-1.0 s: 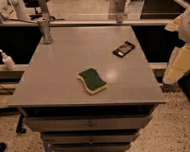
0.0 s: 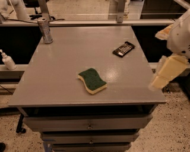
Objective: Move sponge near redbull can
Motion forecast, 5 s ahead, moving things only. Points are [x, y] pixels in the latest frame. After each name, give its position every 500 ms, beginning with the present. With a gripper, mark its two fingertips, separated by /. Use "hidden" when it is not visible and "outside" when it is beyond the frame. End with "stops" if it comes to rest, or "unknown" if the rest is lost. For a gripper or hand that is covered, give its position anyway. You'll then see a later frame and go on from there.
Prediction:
green and yellow sponge: [92, 81] [92, 81] [92, 81] [92, 81] [92, 81] [92, 80] [92, 76] [94, 66] [95, 57] [87, 51] [76, 44]
robot gripper with yellow fingers: [152, 89]/[153, 80] [122, 95]/[125, 83] [92, 101]/[97, 87] [79, 102]/[90, 84] [78, 101]/[93, 79] [82, 96]/[97, 75] [86, 86]/[96, 72] [87, 76]/[97, 63] [89, 66]/[99, 53] [81, 60]/[91, 48] [70, 52]/[79, 41]

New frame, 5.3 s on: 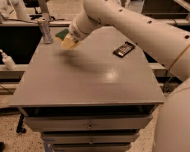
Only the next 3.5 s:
green and yellow sponge: [68, 39] [61, 38] [59, 39] [58, 40] [58, 43] [58, 45] stops
robot gripper with yellow fingers: [63, 47]/[72, 36] [57, 46]/[65, 35] [54, 46]/[62, 36] [54, 47]/[63, 37] [52, 49]/[63, 37] [54, 50]/[65, 38] [62, 49]/[70, 37] [67, 47]/[73, 37]

